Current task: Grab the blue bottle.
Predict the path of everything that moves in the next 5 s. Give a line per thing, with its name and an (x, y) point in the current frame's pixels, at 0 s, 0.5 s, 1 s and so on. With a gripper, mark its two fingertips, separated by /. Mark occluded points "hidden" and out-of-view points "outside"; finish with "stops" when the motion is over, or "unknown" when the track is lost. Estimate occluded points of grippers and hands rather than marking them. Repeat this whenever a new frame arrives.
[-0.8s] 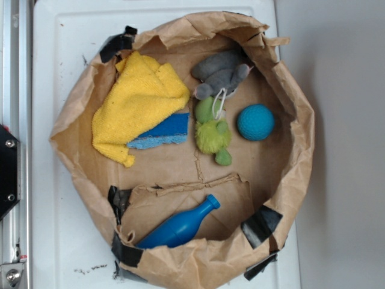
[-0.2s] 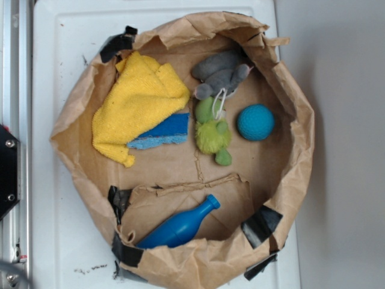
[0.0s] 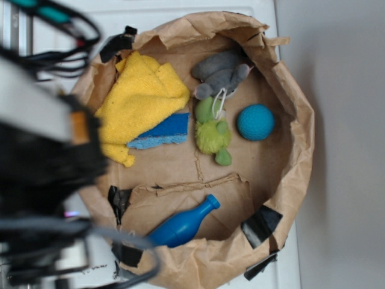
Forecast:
blue plastic bottle: (174, 231) (174, 231) (174, 231) (174, 231) (174, 231) (174, 231) (174, 232) (172, 232) (179, 227) (175, 212) (165, 189)
black robot gripper: (53, 155)/(72, 214) (157, 152)/(183, 206) (189, 148)/(217, 198) (180, 150)/(201, 195) (164, 147)/(181, 188) (142, 143)/(157, 184) (147, 196)/(158, 234) (158, 211)/(170, 244) (172, 217)/(184, 243) (175, 198)/(188, 222) (169, 162)/(183, 188)

